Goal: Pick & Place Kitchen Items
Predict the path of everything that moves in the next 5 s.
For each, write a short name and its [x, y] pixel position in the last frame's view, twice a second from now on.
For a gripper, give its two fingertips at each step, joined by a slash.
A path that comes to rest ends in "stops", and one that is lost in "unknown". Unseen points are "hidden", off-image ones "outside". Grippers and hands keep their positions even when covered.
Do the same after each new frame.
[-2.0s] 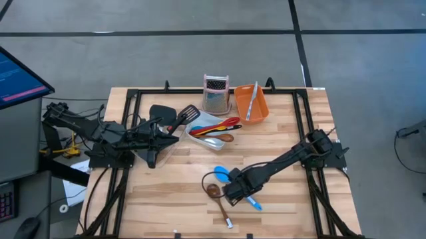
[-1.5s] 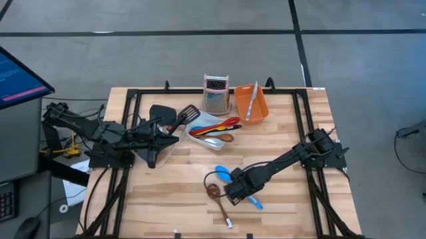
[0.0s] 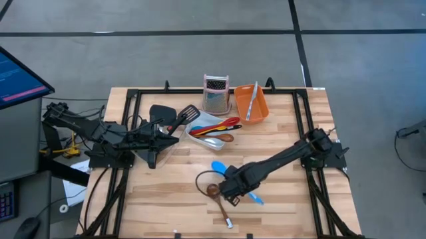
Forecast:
blue plastic spoon: [236, 182] [233, 158] [232, 141] [222, 131] [203, 133] [194, 139] [192, 139] [191, 138] [190, 138] [189, 137] [189, 134]
robot's left gripper: [179, 140]/[179, 140] [179, 140]/[179, 140] [179, 140]/[179, 140] [179, 140]/[179, 140] [183, 139]/[183, 139] [193, 137]/[194, 144] [201, 135]/[201, 145] [201, 140]/[200, 142] [201, 142]/[201, 142] [200, 142]/[200, 143] [198, 139]/[199, 139]
robot's right gripper: [240, 188]/[241, 186] [240, 160]/[241, 159] [237, 145]/[238, 143] [231, 136]/[232, 134] [207, 138]/[208, 135] [199, 147]/[200, 144] [196, 147]/[197, 144] [196, 146]/[197, 144] [196, 146]/[197, 143] [205, 149]/[206, 144] [240, 146]/[240, 145]

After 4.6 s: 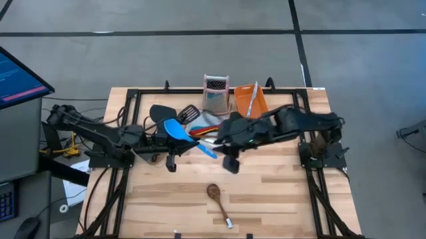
blue plastic spoon: [189, 137] [189, 133] [190, 128] [190, 122] [192, 117] [198, 118] [205, 119] [211, 122] [214, 126] stops
robot's left gripper: [200, 142]/[200, 142] [199, 137]/[199, 138] [200, 128]/[200, 129] [199, 123]/[199, 123] [198, 118]/[198, 119] [213, 116]/[213, 116] [213, 120]/[213, 120] [211, 125]/[211, 125] [213, 126]/[214, 130] [217, 115]/[219, 121] [201, 107]/[201, 109]
robot's right gripper: [211, 149]/[212, 144] [242, 146]/[242, 146] [243, 145]/[243, 145] [216, 146]/[216, 146] [213, 136]/[213, 136] [237, 121]/[237, 121] [248, 125]/[248, 125] [248, 127]/[248, 127] [248, 128]/[248, 128] [248, 128]/[248, 128] [247, 123]/[247, 123]

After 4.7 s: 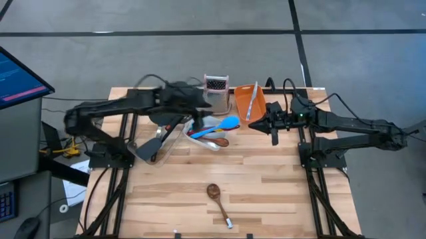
wooden spoon with metal tip: [220, 205] [220, 205] [220, 205] [220, 205] [220, 205] [220, 205] [220, 205] [224, 202] [228, 192] [230, 178] [231, 172]
robot's left gripper: [213, 108]/[215, 114] [194, 117]/[194, 117] [188, 143]/[188, 143] [183, 176]/[182, 176] [189, 183]/[189, 183] [191, 178]/[191, 178] [190, 180]/[190, 180] stops
robot's right gripper: [248, 126]/[248, 126] [247, 125]/[247, 125] [243, 140]/[243, 140] [229, 166]/[229, 166] [233, 200]/[233, 200] [223, 225]/[223, 225] [219, 220]/[219, 220] [228, 210]/[228, 210] [227, 197]/[227, 197] [229, 181]/[229, 181] [225, 183]/[225, 183]

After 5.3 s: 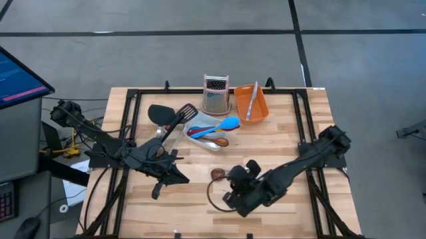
robot's left gripper: [189, 182]/[189, 182] [189, 182]/[189, 182] [189, 182]/[189, 182] [190, 181]/[189, 181] [193, 171]/[193, 171] [221, 168]/[221, 168] [231, 157]/[231, 157] [242, 164]/[242, 164] [241, 167]/[241, 167] [240, 166]/[240, 168] [239, 164]/[241, 171]
robot's right gripper: [227, 179]/[227, 179] [235, 183]/[235, 183] [233, 185]/[233, 185] [231, 186]/[231, 186] [233, 171]/[233, 171] [250, 161]/[250, 161] [262, 154]/[262, 154] [269, 151]/[269, 151] stops

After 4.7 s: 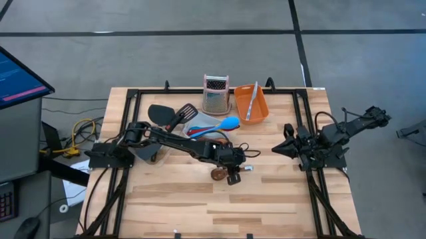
wooden spoon with metal tip: [231, 172] [231, 172] [231, 172] [231, 171] [228, 171] [231, 171] [236, 158] [234, 141] [222, 132] [209, 122] [207, 122]
robot's left gripper: [240, 165]/[241, 169] [239, 163]/[241, 171] [230, 167]/[232, 174] [227, 169]/[229, 175] [229, 173]/[229, 174] [231, 176]/[231, 176] [238, 163]/[238, 164] [233, 137]/[233, 137] [222, 134]/[222, 134] [207, 120]/[207, 121] [205, 123]/[205, 123]
robot's right gripper: [272, 150]/[272, 150] [271, 151]/[271, 151] [271, 151]/[271, 151] [271, 151]/[271, 151] [271, 151]/[271, 151] [271, 151]/[271, 151] [271, 151]/[271, 151] [271, 151]/[271, 151] [271, 151]/[271, 151] [270, 142]/[270, 142] [271, 138]/[271, 138]

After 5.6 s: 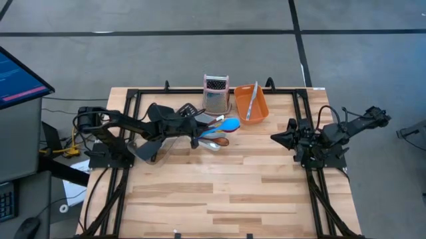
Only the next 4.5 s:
blue plastic spoon: [216, 129] [217, 133] [218, 137] stops
robot's left gripper: [208, 124]/[208, 126] [206, 121]/[208, 127] [205, 121]/[205, 124] [205, 132]/[205, 132] [207, 142]/[207, 142] [183, 133]/[183, 133] [165, 130]/[165, 130] [164, 129]/[164, 129] [169, 137]/[169, 137] [169, 145]/[169, 145]
robot's right gripper: [271, 137]/[271, 137] [271, 137]/[271, 137] [271, 138]/[271, 138] [271, 139]/[271, 139] [271, 139]/[271, 139] [279, 134]/[279, 134] [284, 131]/[284, 131] [291, 127]/[291, 127] stops

